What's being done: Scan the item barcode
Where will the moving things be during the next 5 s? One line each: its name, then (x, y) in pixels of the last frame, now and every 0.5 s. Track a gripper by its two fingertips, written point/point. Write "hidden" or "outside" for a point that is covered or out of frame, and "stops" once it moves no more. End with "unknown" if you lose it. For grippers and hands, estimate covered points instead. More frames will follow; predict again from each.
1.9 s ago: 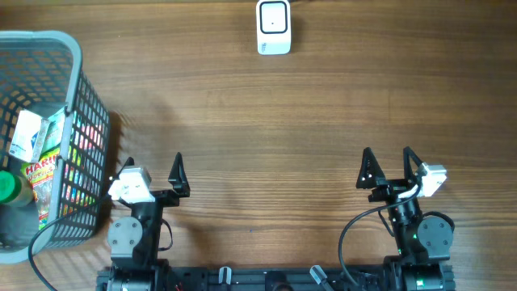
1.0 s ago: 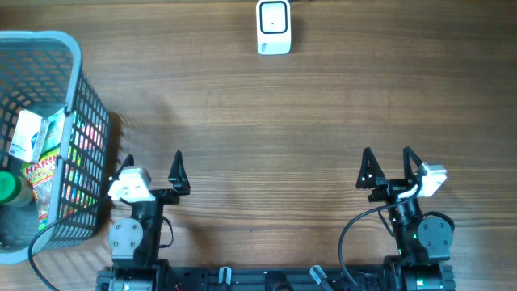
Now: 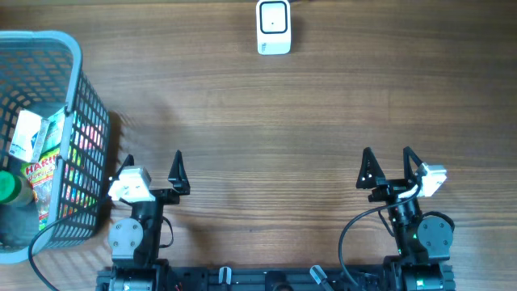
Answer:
green-lidded jar: (13, 188) (13, 188) (13, 188) (13, 188) (13, 188) hidden hidden (31, 192) (32, 192) hidden hidden
robot's left gripper: (133, 156)/(175, 153) (133, 156)/(175, 153) (134, 147)/(180, 151) (87, 127)/(136, 105) outside outside/(11, 157) outside/(11, 169) (7, 209)/(18, 181) outside/(6, 169) (4, 205)/(12, 180) outside

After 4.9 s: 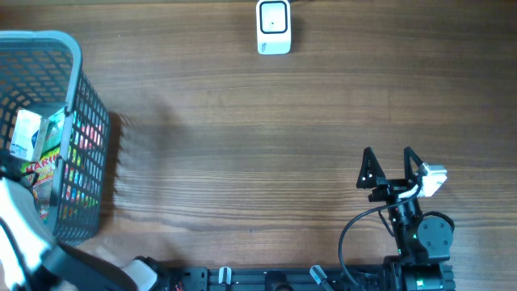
green-lidded jar: hidden (141, 78) (214, 124) hidden (223, 140) stops
green Haribo candy bag: (55, 183) (55, 183) (55, 183) (55, 183) (55, 183) (55, 183) (55, 182) (77, 169) (190, 112) (256, 113) (283, 145)
robot's left gripper: outside (49, 79)/(55, 63) (225, 125)/(245, 114) (209, 138)/(230, 130) (196, 134)/(233, 122) outside (38, 200)/(47, 158) (61, 192)/(61, 192) (71, 86)/(71, 86) (273, 136)/(273, 136) (139, 60)/(193, 37)

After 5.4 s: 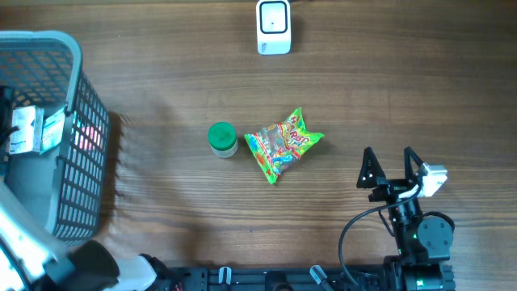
small pink packet: (86, 137) (86, 137) hidden (45, 129) (168, 86) (307, 118) (333, 129) stops
robot's left gripper: outside/(6, 104) (66, 151)/(71, 111) (89, 154)/(95, 118) (77, 152)/(81, 139) (127, 83)/(140, 67) (322, 110)/(341, 106) (288, 89)/(326, 79) outside/(10, 75) outside/(29, 128) (9, 144)/(52, 133) (23, 143)/(34, 141)

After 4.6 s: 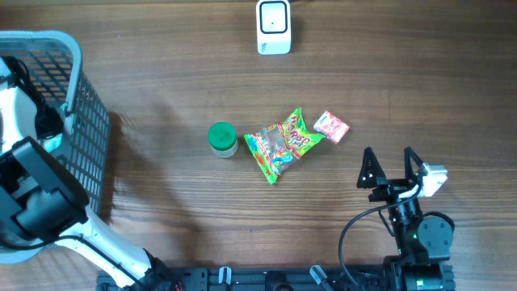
white and blue box: hidden hidden hidden (165, 70) (288, 116) (332, 148) (346, 168) stops
teal wipes packet: (48, 131) (48, 131) (48, 131) hidden (48, 131) (48, 131) (48, 131) hidden (48, 131) (41, 123) (22, 102)
robot's left gripper: (10, 147)/(51, 137) (24, 143)/(32, 142) (12, 128)/(15, 127) (109, 61)/(112, 61) (308, 124)/(310, 126) (317, 148)/(324, 155) (212, 54)/(258, 81) (1, 145)/(16, 93) (40, 153)/(42, 113) (56, 145)/(56, 117) (21, 134)/(22, 133)

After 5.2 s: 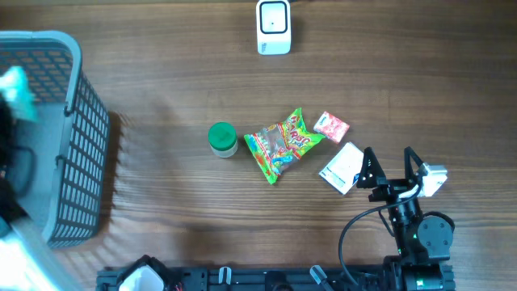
teal wipes packet: (15, 94) (208, 149) (247, 183) (249, 187) stops
robot's left gripper: (1, 95)/(1, 94) (226, 158)/(226, 158) (243, 184)/(253, 181) (156, 58)/(213, 45) outside outside outside outside outside outside outside/(11, 285)
robot's right gripper: (368, 148)/(405, 148) (368, 148)/(405, 148) (368, 148)/(405, 148) (368, 148)/(405, 148) (368, 148)/(405, 148) (351, 157)/(379, 150) (343, 172)/(368, 176) (359, 135)/(398, 153) (366, 139)/(400, 167) (342, 151)/(372, 175) (340, 155)/(366, 176)

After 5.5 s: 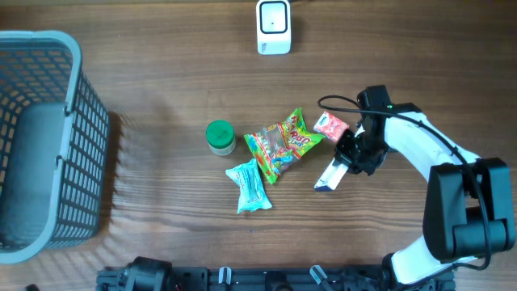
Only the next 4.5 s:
white and blue box: (335, 170) (324, 154) (314, 146) (296, 141) (284, 124) (266, 129) (266, 107) (273, 60) (272, 16) (282, 18)
robot's left gripper: outside/(26, 278) (39, 242)/(111, 237) (84, 178)/(147, 181) (135, 159)/(180, 160) (137, 166)/(181, 167) stops
robot's right gripper: (335, 164)/(340, 167) (316, 143)/(317, 143) (303, 134)/(302, 132) (285, 133)/(284, 131) (274, 122)/(273, 121) (252, 131)/(251, 130) (247, 85)/(248, 87) (283, 48)/(282, 49) (282, 14)/(281, 15) (296, 21)/(296, 22)

